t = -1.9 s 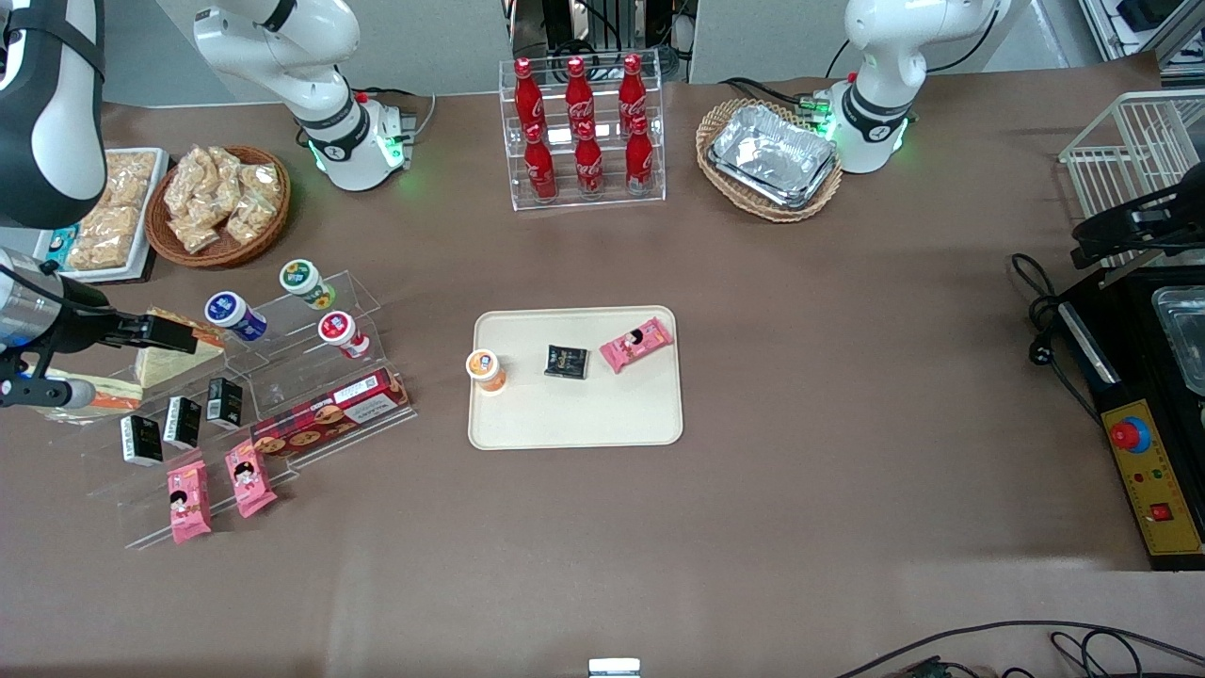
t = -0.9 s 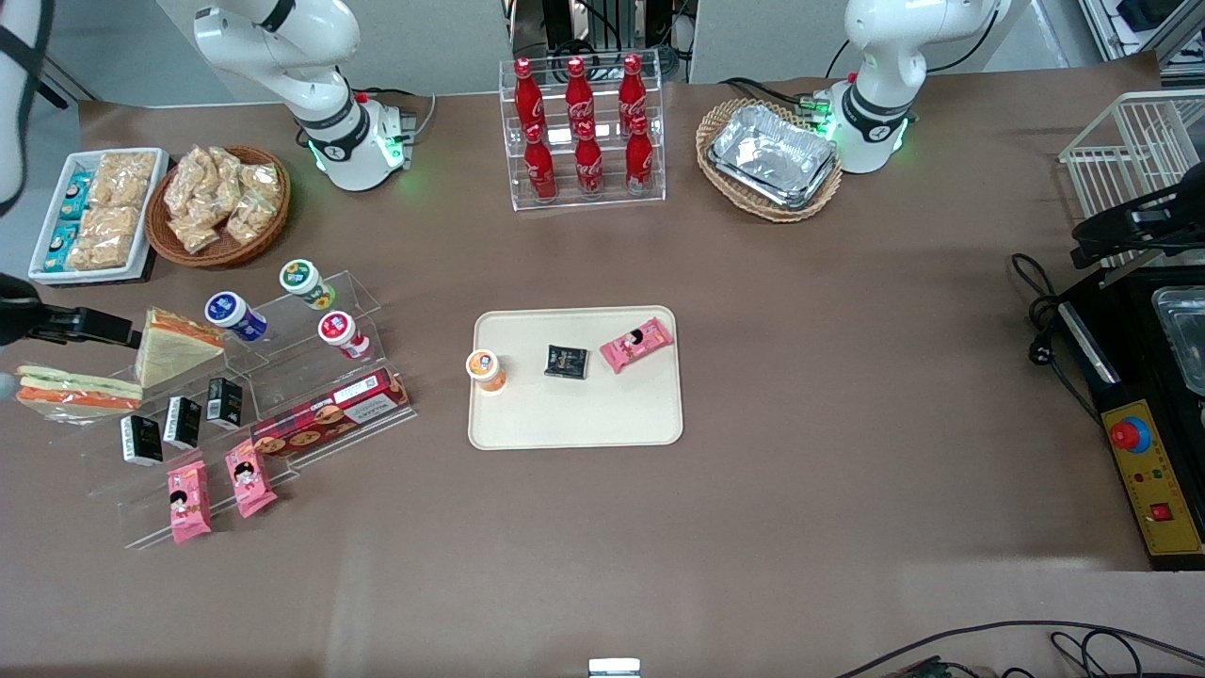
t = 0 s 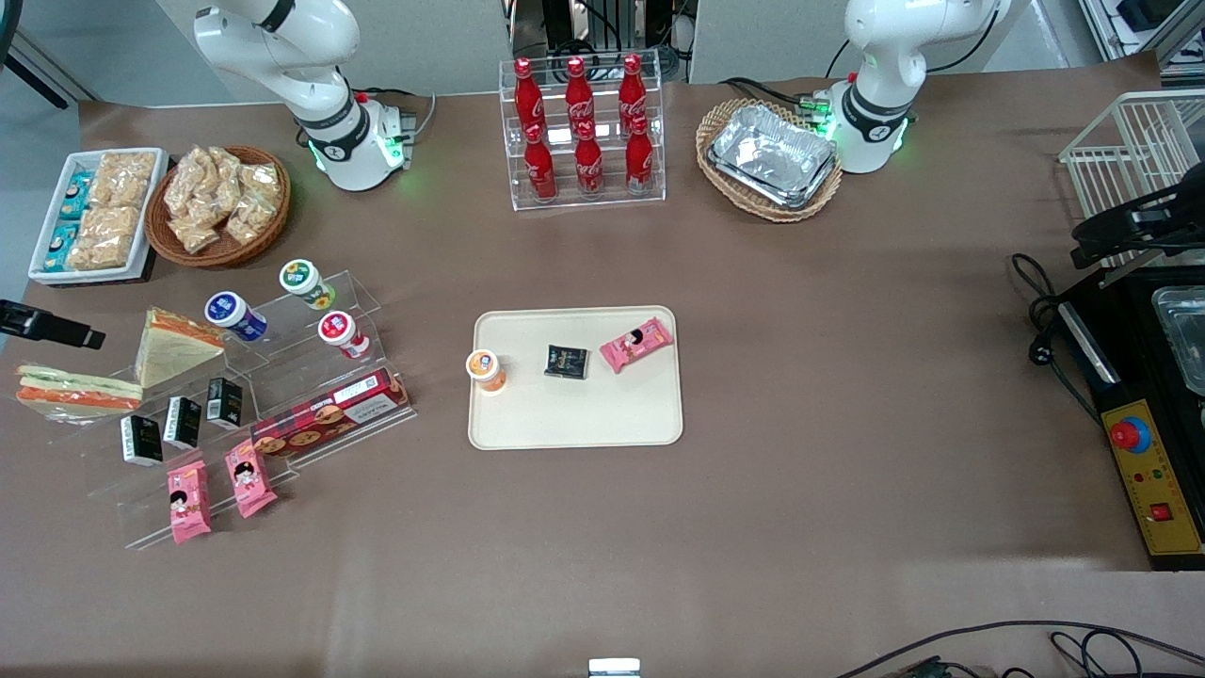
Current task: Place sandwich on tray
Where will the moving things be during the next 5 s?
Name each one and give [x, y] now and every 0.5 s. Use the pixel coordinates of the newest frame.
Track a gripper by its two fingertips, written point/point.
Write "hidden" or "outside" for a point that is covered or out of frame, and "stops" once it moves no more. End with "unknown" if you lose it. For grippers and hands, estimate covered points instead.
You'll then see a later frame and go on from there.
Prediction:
gripper: [43, 325]/[102, 341] [52, 301]/[94, 343] [11, 296]/[48, 343] outside [16, 347]/[6, 407] [43, 348]/[30, 404] [52, 351]/[38, 406] [56, 355]/[45, 409] [61, 356]/[50, 409] [66, 361]/[60, 412] [71, 373]/[68, 407]

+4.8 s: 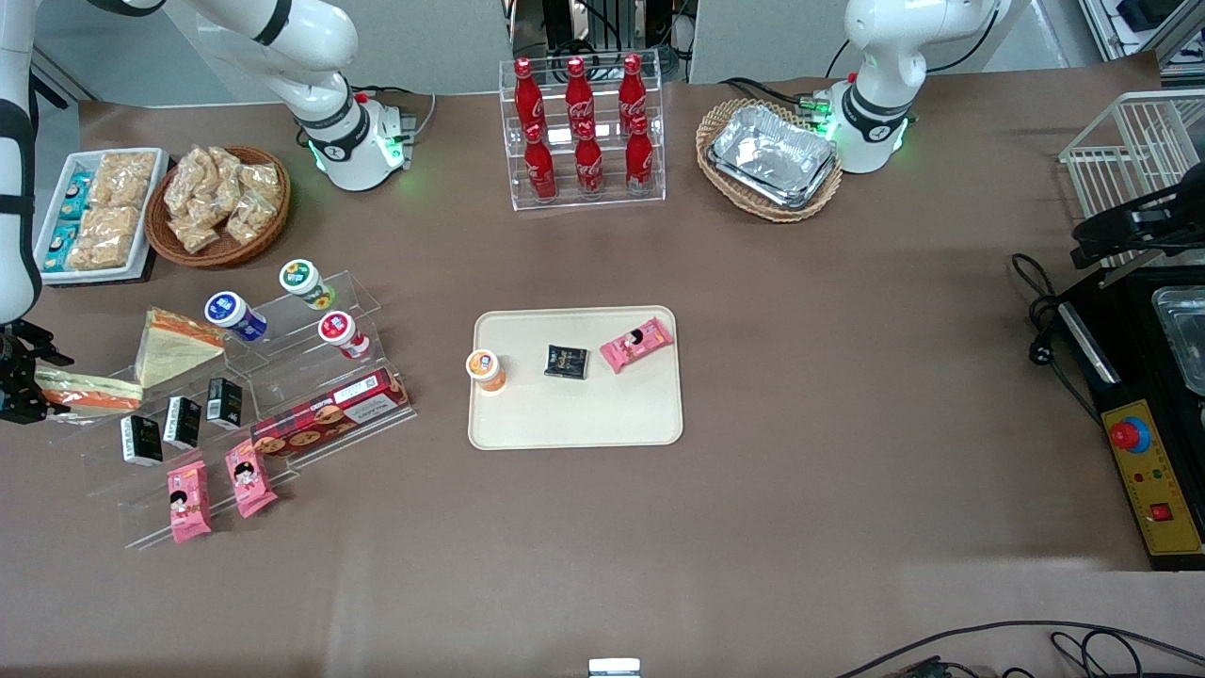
wrapped sandwich with orange filling: [79, 394] [81, 392] [76, 388] [64, 379] [87, 377] [196, 391] [333, 392] [444, 394] [500, 400] [552, 405] [567, 404]
gripper: [69, 366]/[65, 411] [73, 382]/[70, 403] [67, 382]/[65, 396] [31, 368]/[29, 384] [66, 370]/[63, 388] [183, 381]/[178, 400] [329, 364]/[325, 383] [443, 381]/[440, 399] [519, 386]/[519, 402] [545, 396]/[544, 411] [564, 394]/[563, 408]

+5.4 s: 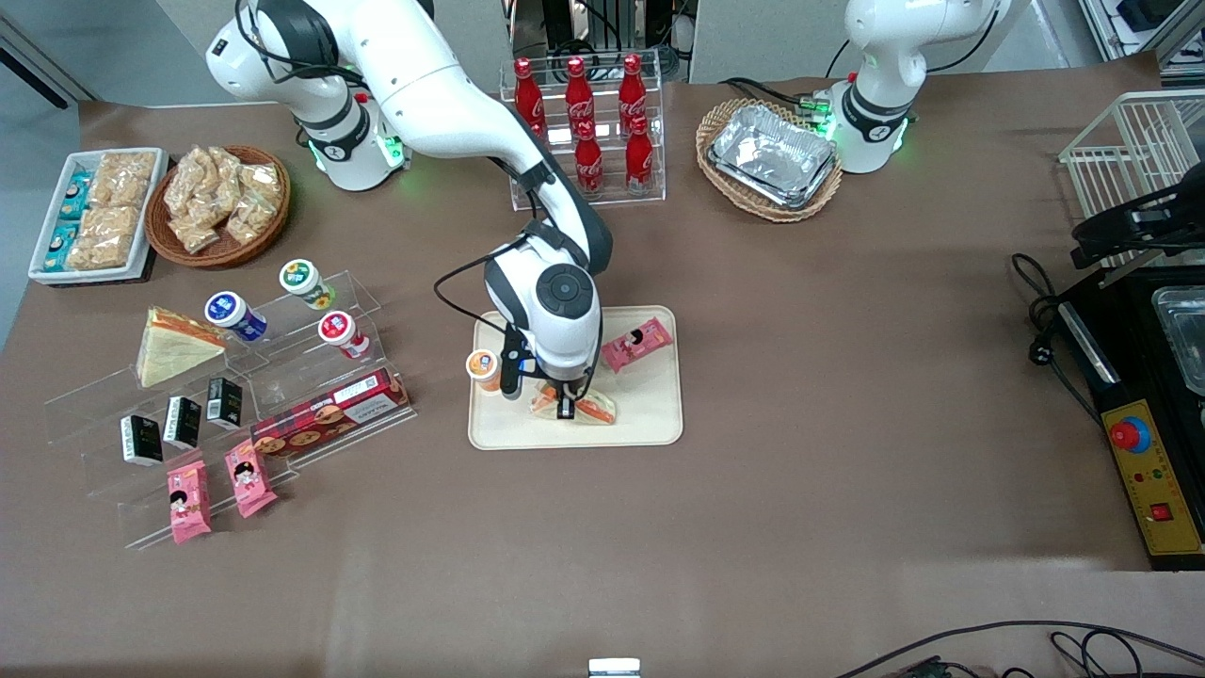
gripper: [569, 394]/[568, 408] [582, 377]/[581, 403] [577, 372]/[574, 418] [561, 371]/[558, 420] [503, 339]/[509, 395] [382, 310]/[412, 364] [280, 301]/[327, 344] [185, 306]/[243, 330] [121, 321]/[185, 318] stops

